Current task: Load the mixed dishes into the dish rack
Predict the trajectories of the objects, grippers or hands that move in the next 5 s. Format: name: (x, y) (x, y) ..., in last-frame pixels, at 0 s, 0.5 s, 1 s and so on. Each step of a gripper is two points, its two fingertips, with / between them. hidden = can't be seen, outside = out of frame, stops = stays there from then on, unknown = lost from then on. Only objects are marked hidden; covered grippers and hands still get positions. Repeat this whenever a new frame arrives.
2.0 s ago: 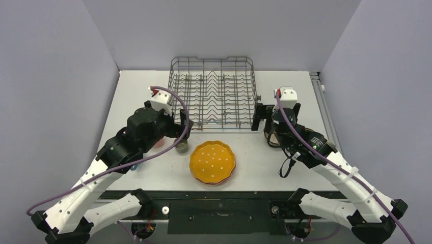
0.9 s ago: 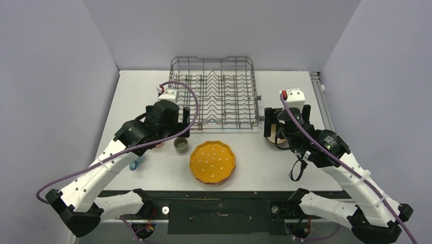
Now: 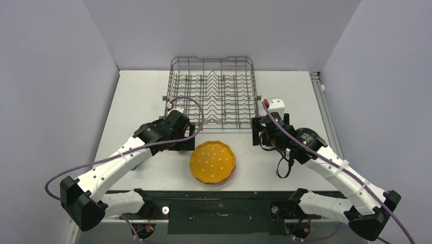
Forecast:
brown bowl with beige interior: (277, 136) (277, 136) (277, 136) (277, 136) (277, 136) (277, 136) (277, 138) (276, 138) (268, 138) (255, 140) (242, 148)
robot's left gripper: (170, 145)/(192, 146) (176, 148)/(198, 149) (179, 148)/(200, 149) (179, 148)/(200, 150) (179, 148)/(200, 149) (179, 148)/(200, 150) (179, 148)/(200, 150) (178, 146)/(199, 148) (173, 135)/(194, 136) (169, 129)/(190, 133) (172, 130)/(192, 135)
robot's right gripper: (256, 135)/(275, 132) (262, 140)/(278, 139) (264, 140)/(277, 140) (262, 139)/(272, 138) (262, 138)/(270, 138) (264, 139)/(269, 139) (265, 138)/(267, 138) (263, 139)/(265, 139) (255, 141)/(257, 140) (244, 151)/(245, 149) (237, 164)/(237, 162)

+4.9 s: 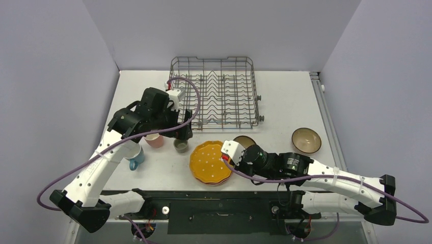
brown bowl with beige interior: (244, 147) (234, 158) (228, 161) (227, 162) (226, 162) (226, 162) (221, 157) (214, 149) (209, 141) (210, 135) (209, 131)
robot's left gripper: (171, 129)/(192, 135) (185, 137)/(204, 145) (197, 145)/(216, 155) (203, 149)/(219, 158) (211, 155)/(218, 160) (217, 158)/(218, 158) (214, 154)/(216, 155) (203, 144)/(204, 145) (199, 140)/(200, 140) (203, 136)/(204, 136) (203, 132)/(204, 132)
robot's right gripper: (237, 163)/(238, 160) (234, 175)/(234, 173) (230, 180)/(229, 177) (227, 182)/(227, 179) (228, 180)/(227, 177) (227, 178)/(226, 174) (230, 170)/(231, 159) (246, 143)/(257, 133) (242, 132)/(261, 126) (228, 131)/(244, 128) (218, 132)/(231, 133)

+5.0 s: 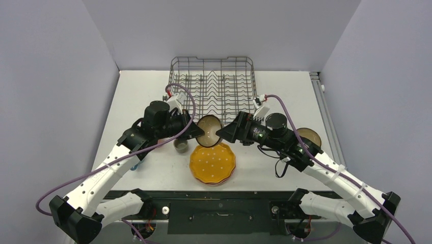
brown bowl with beige interior: (209, 131) (210, 130) (210, 129) (210, 128) (211, 127) (214, 127) (219, 124) (228, 106) (234, 92) (236, 86) (236, 82)
robot's left gripper: (203, 132)/(204, 131) (204, 130)/(205, 130) (205, 129)/(206, 129) (205, 129)/(206, 128) (205, 128)/(206, 128) (204, 128)/(209, 127) (194, 124)/(205, 123) (183, 126)/(195, 127) (180, 132)/(190, 133) (181, 138)/(188, 140) (181, 142)/(188, 143)
robot's right gripper: (217, 132)/(230, 133) (214, 128)/(225, 132) (213, 127)/(223, 131) (213, 126)/(221, 129) (213, 126)/(221, 129) (215, 126)/(223, 129) (220, 122)/(230, 126) (228, 104)/(240, 107) (231, 91)/(245, 93) (232, 85)/(246, 85) (234, 83)/(247, 80)

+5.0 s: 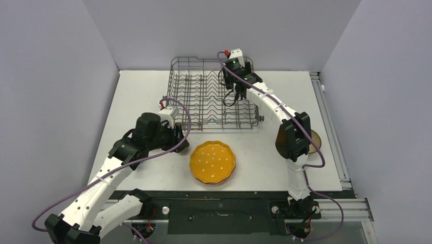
brown bowl with beige interior: (236, 82) (236, 83) (235, 85) (234, 86) (234, 87) (235, 89) (234, 97) (231, 110) (226, 119) (220, 124) (216, 124)
robot's left gripper: (181, 142)/(188, 143) (181, 143)/(188, 145) (182, 144)/(188, 145) (182, 143)/(188, 145) (182, 143)/(189, 144) (182, 138)/(192, 140) (185, 130)/(201, 129) (193, 125)/(208, 122) (199, 124)/(213, 118) (203, 125)/(212, 121) (208, 124)/(210, 124)
robot's right gripper: (234, 83)/(247, 80) (235, 86)/(246, 81) (242, 84)/(244, 83) (241, 84)/(243, 83) (241, 85)/(243, 84) (245, 82)/(247, 81) (248, 90)/(250, 89) (244, 104)/(246, 103) (238, 113)/(240, 112) (232, 117)/(234, 116) (229, 116)/(231, 115)

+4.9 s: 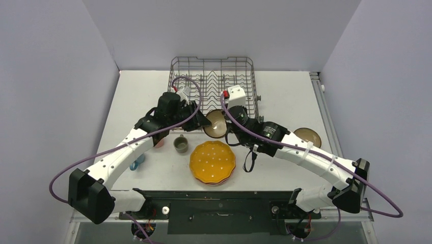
brown bowl with beige interior: (216, 124) (216, 123) (217, 123) (217, 122) (217, 123) (217, 121) (217, 121) (218, 122) (219, 122) (222, 121) (226, 121)
robot's left gripper: (207, 124)/(211, 123) (210, 127)/(211, 126) (209, 126)/(210, 125) (211, 124)/(212, 124) (212, 125)/(212, 125) (212, 124)/(213, 123) (212, 123)/(213, 123) (212, 123)/(213, 123) (214, 125)/(215, 125) (219, 123)/(219, 123) (221, 122)/(222, 122)
robot's right gripper: (229, 116)/(231, 115) (227, 114)/(230, 113) (225, 112)/(240, 110) (221, 122)/(238, 122) (217, 119)/(230, 123) (216, 119)/(227, 125) (216, 120)/(226, 126) (216, 121)/(225, 127) (218, 122)/(227, 128) (220, 122)/(232, 127) (223, 120)/(236, 125)

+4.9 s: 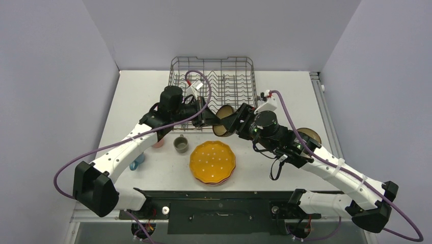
brown bowl with beige interior: (225, 121) (231, 123) (232, 112) (234, 99) (235, 90) (237, 86) (241, 84) (243, 84) stops
robot's left gripper: (221, 122)/(222, 122) (216, 120)/(220, 118) (199, 117)/(205, 115) (191, 121)/(198, 121) (189, 130)/(196, 129) (190, 132)/(197, 132) stops
robot's right gripper: (223, 120)/(235, 125) (230, 124)/(244, 126) (229, 113)/(245, 114) (228, 100)/(244, 99) (225, 94)/(240, 91) (229, 90)/(241, 86) (235, 89)/(246, 83) (239, 89)/(249, 82) (241, 90)/(250, 83) (241, 89)/(249, 83) (238, 90)/(249, 82)

